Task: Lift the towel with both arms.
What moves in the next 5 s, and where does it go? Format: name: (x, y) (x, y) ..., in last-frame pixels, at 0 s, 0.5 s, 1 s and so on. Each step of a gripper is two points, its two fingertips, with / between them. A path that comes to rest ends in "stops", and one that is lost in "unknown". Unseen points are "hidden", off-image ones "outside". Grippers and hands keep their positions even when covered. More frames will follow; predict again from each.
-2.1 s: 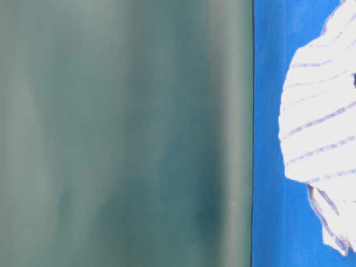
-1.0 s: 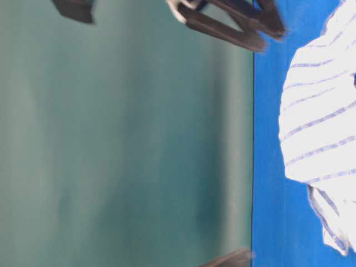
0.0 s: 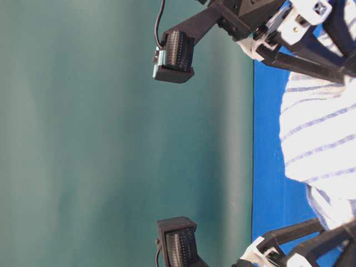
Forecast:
white towel with blue stripes: (324, 128) (291, 142) (169, 159) (52, 154) (42, 149) (263, 167) (325, 172) (325, 172) (325, 172) (325, 176) (264, 170)
left gripper: (332, 222)/(355, 227) (286, 232)/(295, 231) (125, 240)/(128, 244) (12, 251)/(14, 257) outside (11, 231)/(17, 238) (139, 237)/(147, 249) (303, 245)/(313, 264) (352, 246)/(355, 252) (354, 262)/(355, 263) (217, 257)/(220, 262)
right gripper: (344, 80)/(355, 72) (287, 87)/(292, 84) (125, 101)/(128, 97) (8, 101)/(11, 97) outside (3, 89)/(6, 85) (128, 92)/(139, 87) (287, 95)/(308, 89) (343, 95)/(354, 88) (351, 95)/(355, 90) (219, 103)/(223, 99)

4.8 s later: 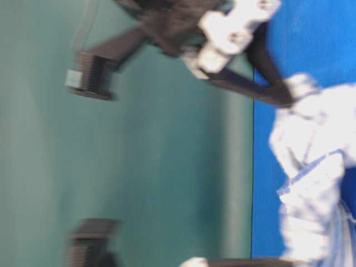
white towel with blue stripes: (316, 175) (170, 161) (51, 147) (48, 145) (149, 140) (324, 131) (325, 131) (325, 131) (326, 131) (327, 131) (279, 155)
left gripper: (292, 261)/(295, 265) (81, 250)/(84, 256) outside outside outside (25, 211)/(32, 216) (170, 214)/(192, 225) (315, 217)/(353, 235) (336, 218)/(355, 229) (355, 219)/(355, 223) (252, 243)/(257, 248)
right gripper: (288, 105)/(292, 101) (93, 99)/(97, 95) outside outside outside (19, 62)/(26, 58) (162, 57)/(178, 48) (305, 51)/(332, 38) (331, 53)/(345, 44) (355, 54)/(355, 50) (226, 67)/(230, 62)

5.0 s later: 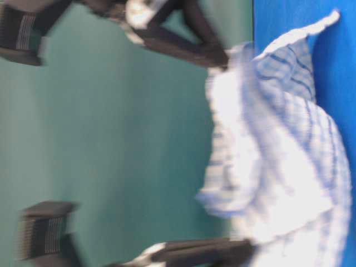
white towel with blue stripes: (278, 156) (112, 159) (92, 147) (89, 145) (282, 136) (316, 125) (323, 122) (323, 122) (323, 122) (322, 123) (290, 140)
left gripper: (250, 243)/(255, 249) (29, 243)/(37, 248) outside outside outside (135, 229)/(140, 237) (193, 225)/(196, 240) (266, 220)/(268, 243) (340, 215)/(340, 247) (355, 206)/(355, 218) (284, 217)/(288, 223)
right gripper: (224, 67)/(228, 62) (32, 75)/(37, 71) outside outside outside (120, 53)/(128, 45) (181, 55)/(187, 46) (260, 57)/(263, 47) (338, 59)/(339, 49) (355, 63)/(355, 58) (286, 69)/(289, 65)

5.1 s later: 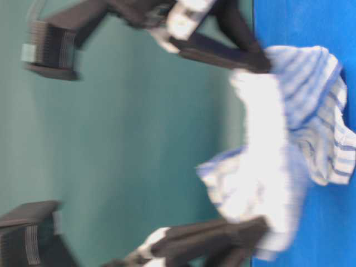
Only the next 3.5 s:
white towel with blue stripes: (281, 145) (142, 103) (126, 113) (181, 125) (237, 136) (322, 114) stops
left gripper: (263, 221)/(268, 227) (60, 225)/(66, 232) outside outside outside outside (134, 228)/(142, 245) (236, 239)/(259, 254)
right gripper: (265, 71)/(270, 67) (80, 78)/(84, 75) outside outside outside outside (134, 78)/(142, 72) (254, 71)/(271, 65)

